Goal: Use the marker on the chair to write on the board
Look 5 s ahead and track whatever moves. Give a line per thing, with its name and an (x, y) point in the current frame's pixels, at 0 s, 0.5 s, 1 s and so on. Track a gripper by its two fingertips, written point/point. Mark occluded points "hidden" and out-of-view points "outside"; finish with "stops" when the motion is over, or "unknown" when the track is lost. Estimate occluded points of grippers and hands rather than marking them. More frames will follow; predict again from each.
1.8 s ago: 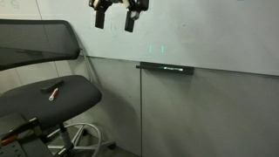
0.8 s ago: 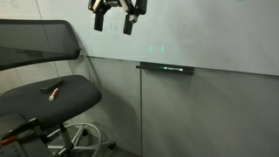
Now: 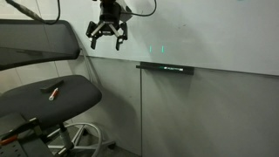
gripper: (117, 50)/(94, 49) (111, 59)/(89, 59) (112, 63)/(92, 65) (121, 57)/(104, 60) (119, 55)/(102, 58) (115, 63)/(95, 64) (97, 72)/(72, 77) (82, 77)/(56, 90) (80, 49)/(61, 69) (91, 29)/(78, 50) (91, 29)/(78, 51)

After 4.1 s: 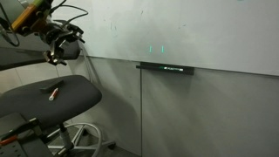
gripper: (83, 40)/(67, 61) (91, 28)/(78, 50) (94, 30)/(81, 51) (108, 42)/(99, 58) (102, 54)/(94, 68) (91, 59)/(85, 71) (82, 63)/(76, 75) (80, 70)/(72, 80) (76, 89)/(65, 98) (74, 90)/(62, 100) (74, 89)/(62, 100)

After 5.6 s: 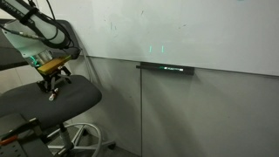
gripper: (69, 84)/(56, 95) (64, 83)/(51, 94) (61, 83)/(48, 94) (57, 84)/(43, 95) (56, 84)/(43, 96) (58, 79)/(49, 93) (52, 79)/(42, 92) (56, 76)/(45, 88) (63, 67)/(51, 78) (62, 68)/(49, 79) (64, 71)/(51, 81)

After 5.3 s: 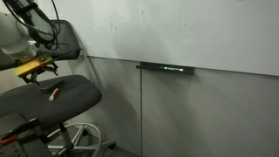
red and white marker: (54, 94) (54, 94) (53, 95) (51, 95) (51, 95) (51, 95) (57, 92) (65, 85) (72, 70) (82, 58) (88, 43)
gripper: (55, 75)/(39, 84) (56, 87)/(39, 94) (57, 96)/(47, 100) (54, 97)/(49, 99) (54, 97)/(49, 99) (54, 97)/(50, 99) (59, 95)/(55, 97) (70, 86)/(67, 88) (75, 72)/(72, 75) (82, 60)/(81, 63) (91, 42)/(91, 46)

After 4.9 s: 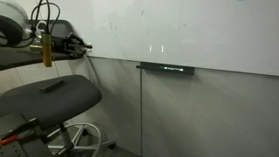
red and white marker: (89, 48) (87, 34) (84, 23) (89, 20) (92, 18) (91, 9) (93, 2) hidden hidden hidden hidden
gripper: (91, 48)/(90, 52) (86, 24)/(87, 29) (81, 13)/(82, 18) (92, 19)/(92, 24) (93, 17)/(93, 21) (93, 7)/(92, 11) outside/(95, 4) outside outside outside outside

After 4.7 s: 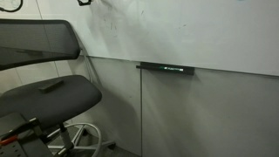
red and white marker: hidden hidden hidden hidden (95, 3) (87, 14) (84, 31) (82, 49) (81, 68) (72, 89) (73, 90)
gripper: outside outside outside outside outside/(100, 2) (88, 10)/(88, 14) (81, 27)/(81, 31) (87, 47)/(85, 51) (86, 69)/(84, 72) (75, 91)/(72, 94) (78, 93)/(75, 95)

